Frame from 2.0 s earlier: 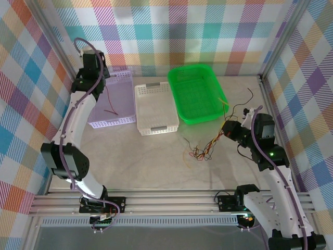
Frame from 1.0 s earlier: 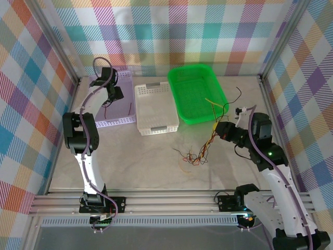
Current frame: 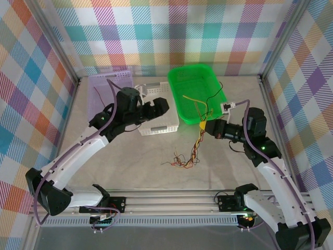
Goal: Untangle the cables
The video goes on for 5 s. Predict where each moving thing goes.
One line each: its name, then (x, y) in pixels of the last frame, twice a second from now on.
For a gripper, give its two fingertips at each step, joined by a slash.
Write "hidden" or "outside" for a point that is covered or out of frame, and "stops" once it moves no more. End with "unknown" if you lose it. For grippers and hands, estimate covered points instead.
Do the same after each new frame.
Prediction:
red cable: (196, 148) (191, 151) (188, 153) (187, 152) (184, 149) (183, 149) (183, 148) (174, 140) (153, 122) (133, 111) (115, 111)
red cable: (189, 159) (185, 162) (183, 165) (182, 163) (180, 159) (179, 158) (178, 158) (176, 152) (170, 136) (149, 136) (104, 159)
tangled black cables: (194, 145) (189, 149) (187, 151) (187, 150) (186, 147) (185, 146) (185, 146) (188, 142) (195, 134) (198, 133) (197, 141)
tangled yellow cables: (194, 144) (189, 148) (186, 150) (186, 148) (185, 145) (185, 144) (186, 144) (188, 141) (192, 135) (194, 134) (192, 139)
robot's left gripper: (153, 111)/(167, 105) (181, 113)/(191, 109) (186, 112)/(189, 111) (185, 113)/(185, 113) (183, 115)/(183, 115) (184, 115)/(184, 115) (184, 117)/(184, 117) (158, 107)/(158, 107) (117, 97)/(117, 97) (69, 90)/(69, 90) (52, 86)/(52, 86)
robot's right gripper: (201, 124)/(201, 124) (192, 129)/(192, 129) (190, 130)/(190, 130) (190, 130)/(190, 130) (191, 128)/(194, 126) (194, 119)/(196, 119) (195, 115)/(195, 115) (219, 116)/(219, 116) (230, 123)/(230, 123) (243, 134)/(243, 134) (246, 135)/(246, 135)

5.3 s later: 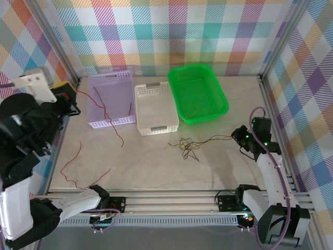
red cable: (105, 111) (120, 104) (111, 92) (113, 90) (114, 91) (117, 97) (124, 101) (125, 104) (124, 103) (123, 99) (119, 97)
tangled black cables: (196, 145) (194, 146) (193, 148) (192, 151) (190, 154) (189, 155) stops
tangled yellow cables: (191, 142) (188, 145) (188, 148) (187, 152) (186, 155) (186, 156) stops
robot's left gripper: (69, 82)/(69, 82) (92, 69)/(92, 69) (82, 49)/(82, 49) (83, 45)/(83, 45) (88, 55)/(88, 55) (97, 74)/(97, 74) (102, 88)/(102, 88) (108, 100)/(108, 100) (104, 106)/(111, 102) (99, 100)/(112, 94) (93, 95)/(107, 88)
robot's right gripper: (234, 133)/(234, 133) (226, 128)/(226, 128) (221, 129)/(221, 129) (218, 130)/(218, 130) (216, 131)/(216, 131) (214, 132)/(214, 132) (213, 133)/(213, 133) (213, 133)/(213, 133) stops

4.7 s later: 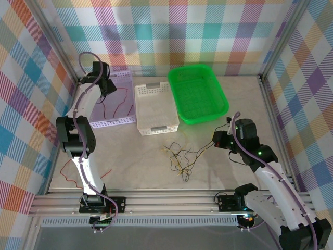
red cable: (122, 98) (118, 97) (114, 96) (111, 95) (109, 94) stops
tangled black cables: (189, 157) (188, 157) (187, 158) (187, 159) (187, 159) (187, 159) (185, 160) (180, 165) (175, 169) stops
tangled yellow cables: (186, 158) (185, 159) (184, 159) (184, 160) (184, 160) (183, 160) (181, 161) (175, 165) (171, 168) stops
robot's left gripper: (95, 97)/(108, 89) (92, 95)/(108, 88) (87, 91)/(103, 83) (88, 81)/(103, 70) (95, 97)/(109, 86) (91, 116)/(103, 101) (79, 151)/(84, 132) (84, 184)/(85, 164) (89, 187)/(88, 169) (90, 193)/(90, 178) (90, 189)/(90, 182)
robot's right gripper: (213, 135)/(213, 135) (213, 136)/(213, 136) (211, 137)/(211, 137) (210, 138)/(210, 138) (210, 138)/(210, 138) (209, 138)/(209, 138) (206, 140)/(206, 140) (195, 149)/(195, 149) (186, 151)/(186, 151) stops

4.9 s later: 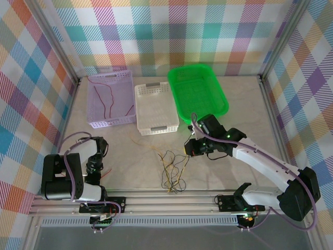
red cable: (77, 173) (79, 172) (79, 170) (80, 166) (83, 157) (88, 144) (93, 132) (97, 119) (103, 94) (109, 73) (108, 84)
tangled black cables: (175, 170) (175, 171) (176, 171) (176, 171) (181, 166) (187, 160) (187, 158) (188, 156) stops
tangled yellow cables: (171, 169) (171, 169) (171, 170) (172, 169) (176, 165) (182, 158) (182, 156) (182, 154) stops
robot's left gripper: (90, 189)/(90, 182) (90, 183)/(90, 182) (90, 180)/(90, 180) (88, 178)/(88, 178) (88, 169)/(88, 169) (90, 159)/(90, 159) (90, 152)/(90, 152) (91, 132)/(91, 132) (97, 101)/(97, 101) (89, 87)/(89, 87) (87, 89)/(87, 89)
robot's right gripper: (185, 151)/(185, 151) (185, 152)/(185, 152) (186, 153)/(186, 153) (188, 151)/(188, 151) (202, 141)/(202, 141) (219, 132)/(219, 132) (223, 133)/(223, 133) (222, 132)/(222, 132) (222, 131)/(222, 131) stops

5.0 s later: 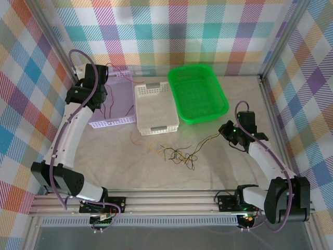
red cable: (108, 84) (110, 94) (108, 98) (108, 100) (105, 103) (106, 102) (109, 101) stops
robot's left gripper: (87, 89)/(87, 89) (88, 93)/(88, 93) (89, 98)/(89, 98) (89, 101)/(89, 101) (82, 101)/(82, 101) (86, 104)/(86, 104) (97, 101)/(97, 101) (100, 99)/(100, 99) (103, 101)/(103, 101) (103, 101)/(104, 101) (101, 101)/(108, 102)

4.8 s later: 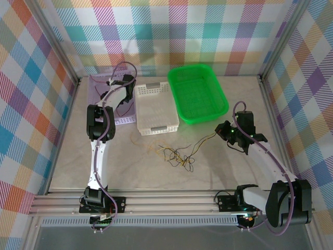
tangled black cables: (186, 156) (186, 156) (186, 156) (186, 156) (187, 157) (187, 157) (189, 158) (192, 160) (192, 162) stops
tangled yellow cables: (181, 155) (181, 155) (181, 155) (181, 156) (182, 156) (183, 157) (186, 158) (190, 160) (190, 162) stops
robot's left gripper: (102, 101)/(107, 101) (99, 100)/(110, 100) (93, 91)/(110, 89) (95, 99)/(114, 92) (121, 133)/(138, 127) (137, 145)/(157, 145) (160, 148)/(179, 149) (179, 152)/(196, 155) (184, 150)/(198, 152) (190, 150)/(196, 151) (193, 149)/(193, 149)
robot's right gripper: (216, 129)/(216, 129) (216, 129)/(216, 129) (216, 129)/(216, 129) (215, 128)/(215, 128) (215, 126)/(215, 126) (213, 132)/(213, 132) (209, 132)/(209, 132) (205, 132)/(205, 132) (204, 134)/(204, 134) (202, 135)/(202, 135) (202, 136)/(202, 136)

